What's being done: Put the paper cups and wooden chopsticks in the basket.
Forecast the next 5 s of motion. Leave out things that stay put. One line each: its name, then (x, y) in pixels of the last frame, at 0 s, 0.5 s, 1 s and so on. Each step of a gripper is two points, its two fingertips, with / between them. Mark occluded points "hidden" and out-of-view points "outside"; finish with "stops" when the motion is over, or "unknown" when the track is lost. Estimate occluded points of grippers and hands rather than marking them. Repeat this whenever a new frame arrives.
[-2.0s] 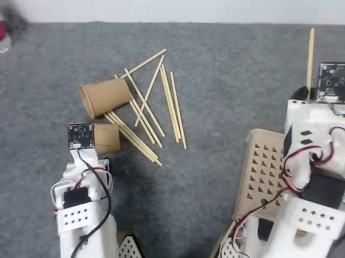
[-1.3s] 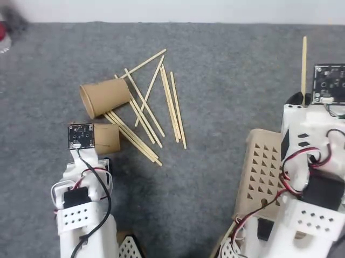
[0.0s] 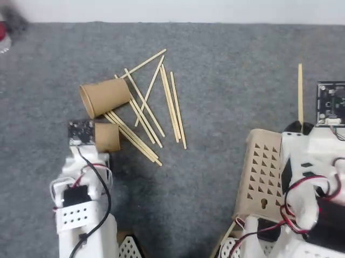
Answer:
beige perforated basket: (278, 177) (278, 177) (278, 177) (279, 178) (285, 176) (287, 175) (290, 175) (291, 175) (282, 160) (267, 135) (248, 123)
wooden chopstick: (301, 118) (299, 130) (325, 147) hidden hidden hidden hidden hidden hidden hidden (302, 112)
wooden chopstick: (239, 215) (239, 215) (239, 215) (239, 215) (242, 212) (244, 210) (245, 209) (246, 209) (242, 194) (233, 170) (227, 164)
left gripper: (101, 157)/(108, 156) (172, 150)/(178, 154) (225, 154)/(229, 158) (253, 140)/(257, 145) (260, 123)/(264, 128) (261, 105)/(267, 110) (274, 123)/(280, 132) (282, 133)/(291, 146) (266, 116)/(278, 128) (238, 93)/(251, 105) (189, 53)/(210, 61)
right gripper: (298, 121)/(305, 123) (296, 132)/(303, 133) (321, 145)/(328, 147) (339, 141)/(343, 143) outside outside outside outside outside outside (299, 113)/(306, 114)

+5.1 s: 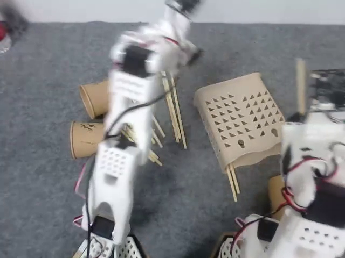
beige perforated basket: (244, 121) (244, 121) (244, 121) (244, 121) (244, 121) (244, 121) (243, 121) (241, 118) (242, 113) (243, 107) (251, 83)
wooden chopstick: (302, 112) (210, 128) (182, 148) (183, 156) stops
wooden chopstick: (226, 163) (226, 163) hidden (226, 163) (226, 163) (226, 163) (224, 162) (218, 160) hidden hidden (227, 56)
wooden chopstick: (229, 155) (229, 155) hidden (229, 155) (229, 155) (228, 155) (225, 154) (221, 153) hidden hidden (230, 56)
left gripper: (178, 44)/(202, 52) (68, 25)/(109, 25) (50, 82)/(87, 79) (72, 130)/(104, 125) (81, 142)/(110, 137) (83, 144)/(111, 139) (85, 148)/(109, 143) (88, 150)/(111, 146) (94, 155)/(111, 151) (100, 159)/(111, 157) (105, 155)/(115, 152)
right gripper: (299, 113)/(306, 114) (205, 127)/(211, 124) (180, 139)/(191, 132) (217, 141)/(236, 126) (274, 148)/(291, 127) (268, 148)/(279, 122) (262, 147)/(268, 125) (256, 140)/(259, 131) (260, 119)/(263, 112) (263, 98)/(268, 93) (267, 61)/(272, 57)

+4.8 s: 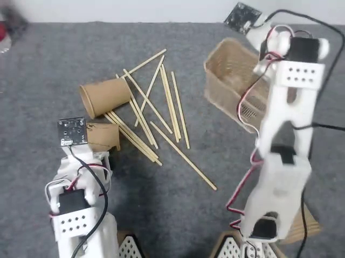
beige perforated basket: (247, 87) (253, 82) stops
stack of brown paper cups: (292, 208) (292, 208) (291, 208) (289, 209) (286, 211) (282, 206) (270, 188) (257, 177) (259, 156) (266, 102) (281, 62)
wooden chopstick: (225, 67) (232, 52) (237, 54) stops
wooden chopstick: (228, 67) (235, 51) (240, 52) stops
left gripper: (101, 160)/(112, 158) (108, 152)/(117, 150) stops
right gripper: (265, 67)/(270, 62) (272, 60)/(282, 53) (278, 97)/(296, 86) (280, 181)/(301, 169) (287, 217)/(302, 210) (287, 215)/(296, 212) (276, 202)/(282, 199) (265, 186)/(271, 183) (273, 161)/(279, 159) (281, 106)/(288, 106) (294, 71)/(301, 72)

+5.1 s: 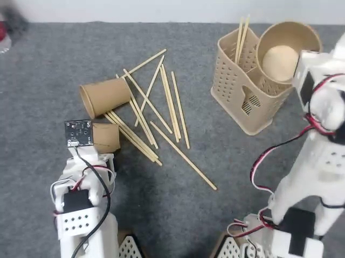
stack of brown paper cups: (285, 57) (275, 68) (268, 80) stops
wooden chopstick: (183, 156) (183, 156) (183, 156) (183, 156) (183, 156) (182, 157) (180, 158) (189, 146) (193, 74) (230, 42) (257, 18)
right gripper: (298, 67)/(305, 69) (291, 67)/(298, 69) (287, 69)/(305, 71) (209, 106)/(226, 99) (176, 146)/(191, 134) (172, 158)/(183, 149) (174, 157)/(178, 152) (182, 144)/(187, 140) (192, 78)/(197, 74) (228, 36)/(234, 34) (256, 3)/(263, 3)

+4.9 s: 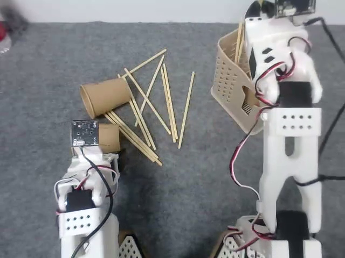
wooden chopstick: (259, 16) (252, 26) (243, 48) (241, 53) (241, 53) (246, 50) (242, 52) stops
wooden chopstick: (186, 110) (186, 110) (186, 110) (186, 110) (186, 110) (184, 111) (178, 105) hidden hidden hidden hidden
left gripper: (115, 153)/(123, 151) (115, 153)/(123, 151) (113, 153)/(122, 151) (104, 152)/(116, 149) (96, 150)/(113, 145) stops
right gripper: (257, 2)/(264, 2) (251, 9)/(258, 9) (230, 30)/(247, 28) (180, 96)/(196, 89) (177, 108)/(191, 102) (178, 106)/(190, 103) (176, 106)/(181, 102) outside outside outside outside

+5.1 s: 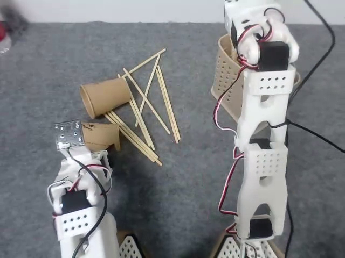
wooden chopstick: (169, 102) (169, 102) (169, 102) (168, 103) (162, 109) (165, 111) (169, 113) (172, 114) stops
wooden chopstick: (167, 106) (167, 106) (167, 106) (165, 107) (158, 110) (161, 111) (164, 113) (167, 115) stops
wooden chopstick: (147, 101) (147, 101) (147, 101) (146, 101) (142, 100) (141, 101) (140, 102) stops
left gripper: (96, 150)/(113, 145) (96, 150)/(113, 145) (96, 150)/(113, 145) (96, 150)/(113, 145) (96, 150)/(113, 145) (94, 148)/(113, 142) (91, 147)/(112, 140) (89, 145)/(112, 138) (86, 125)/(109, 116) (83, 104)/(107, 95) (84, 97)/(106, 87)
right gripper: outside outside (177, 87)/(190, 82) (158, 108)/(171, 101) (157, 112)/(163, 108) (164, 105)/(172, 100) (170, 99)/(181, 93) (177, 92)/(190, 86) (228, 116)/(243, 113) (279, 139)/(297, 141) (294, 157)/(313, 160)

